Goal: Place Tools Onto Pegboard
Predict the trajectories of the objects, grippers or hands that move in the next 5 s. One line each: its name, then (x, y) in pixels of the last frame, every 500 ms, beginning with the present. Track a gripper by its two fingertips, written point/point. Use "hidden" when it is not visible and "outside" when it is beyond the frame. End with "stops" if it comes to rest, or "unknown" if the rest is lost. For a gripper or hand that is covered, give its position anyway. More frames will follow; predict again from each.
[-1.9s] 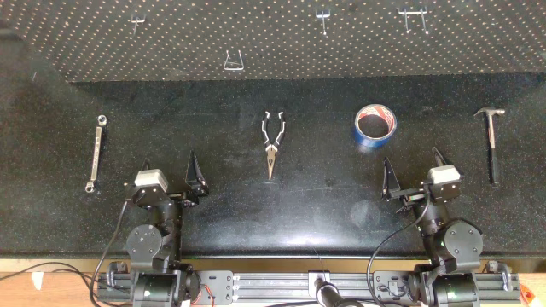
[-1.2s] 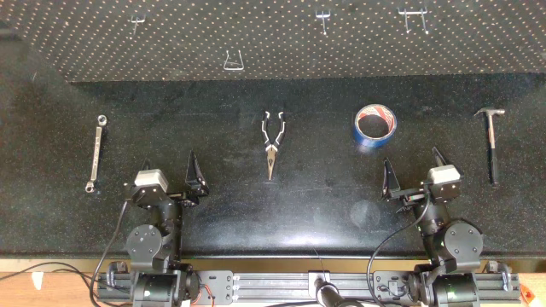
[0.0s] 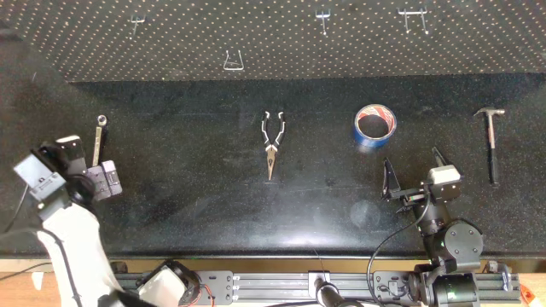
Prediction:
silver box-end wrench: (96, 154) (96, 154) (96, 154) (98, 154) (91, 151) (121, 108) (136, 78) (136, 68) (138, 64) (144, 57) (150, 50)
left gripper: (75, 165)/(118, 158) (79, 155)/(116, 152) (81, 152)/(117, 150) (92, 152)/(106, 151) (87, 148)/(96, 148) (116, 105)/(125, 105) (132, 77)/(141, 76) (131, 68)/(141, 67) (134, 63)/(143, 62) (125, 72)/(153, 70) (103, 97)/(156, 92)

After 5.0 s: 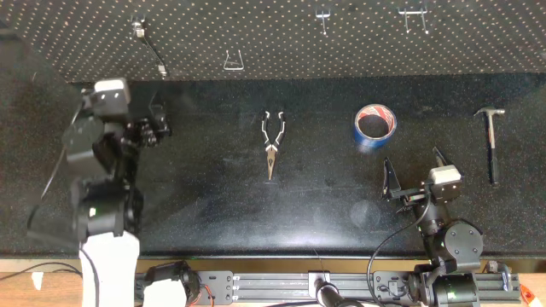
left gripper: (103, 97)/(156, 92) (157, 154)/(207, 151) (216, 138)/(259, 136) (253, 130)/(290, 129) (256, 133)/(288, 132) (257, 133)/(289, 132) (257, 134)/(290, 134) (259, 134)/(288, 134) (262, 134)/(283, 134) (264, 133)/(280, 133) (262, 136)/(278, 136)

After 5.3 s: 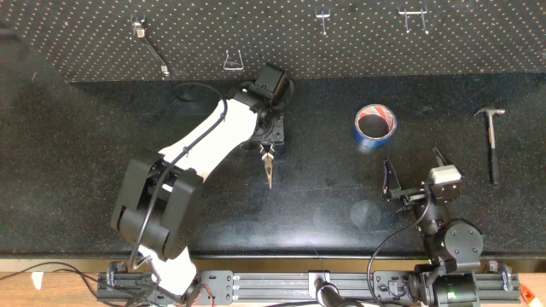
needle-nose pliers: (267, 150) (225, 101) (227, 57) stops
left gripper: (259, 142)/(275, 141) (218, 92)/(234, 91) (219, 49)/(236, 49) (221, 47)/(238, 47) (221, 51)/(241, 51) (182, 85)/(218, 84) (141, 125)/(194, 124) (153, 155)/(203, 155) (149, 156)/(199, 154) (161, 155)/(210, 156) (165, 154)/(213, 157)

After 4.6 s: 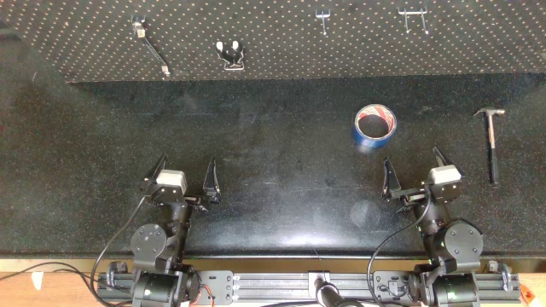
blue tape roll: (375, 125) (375, 125) (375, 125) (375, 125) (375, 125) hidden (345, 78) (323, 48) (326, 39) (328, 36) (326, 34)
right gripper: (386, 157)/(433, 147) (388, 148)/(438, 138) (385, 128)/(436, 113) (369, 120)/(415, 118) (344, 128)/(386, 126) (350, 131)/(367, 130) (333, 94)/(342, 92) (310, 61)/(319, 60) (312, 52)/(320, 51) (314, 49)/(322, 48) (316, 63)/(339, 60)

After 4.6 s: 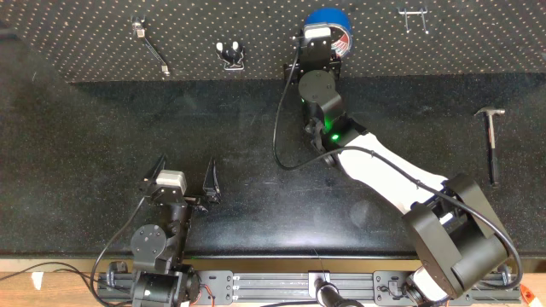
small claw hammer: (492, 143) (492, 143) (492, 143) (492, 143) (492, 143) (492, 143) (491, 143) (478, 125) (440, 55) (417, 62) (415, 57)
right gripper: (314, 49)/(322, 48) (317, 67)/(343, 63) (320, 85)/(364, 78) (371, 134)/(420, 128) (421, 150)/(464, 146) (471, 165)/(508, 164) (477, 165)/(501, 164) (476, 148)/(484, 147) (435, 80)/(444, 79) (413, 85)/(422, 84) (411, 90)/(428, 87)

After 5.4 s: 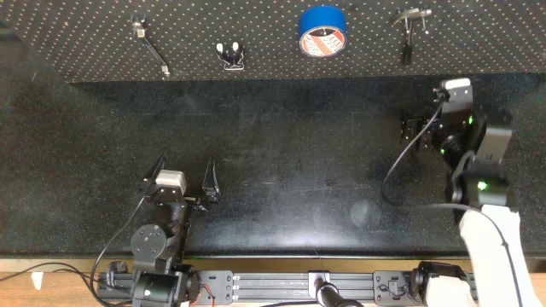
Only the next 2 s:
right gripper: (403, 108)/(449, 103) (397, 134)/(444, 131) (390, 156)/(437, 153) (381, 159)/(428, 150) (375, 161)/(422, 148)

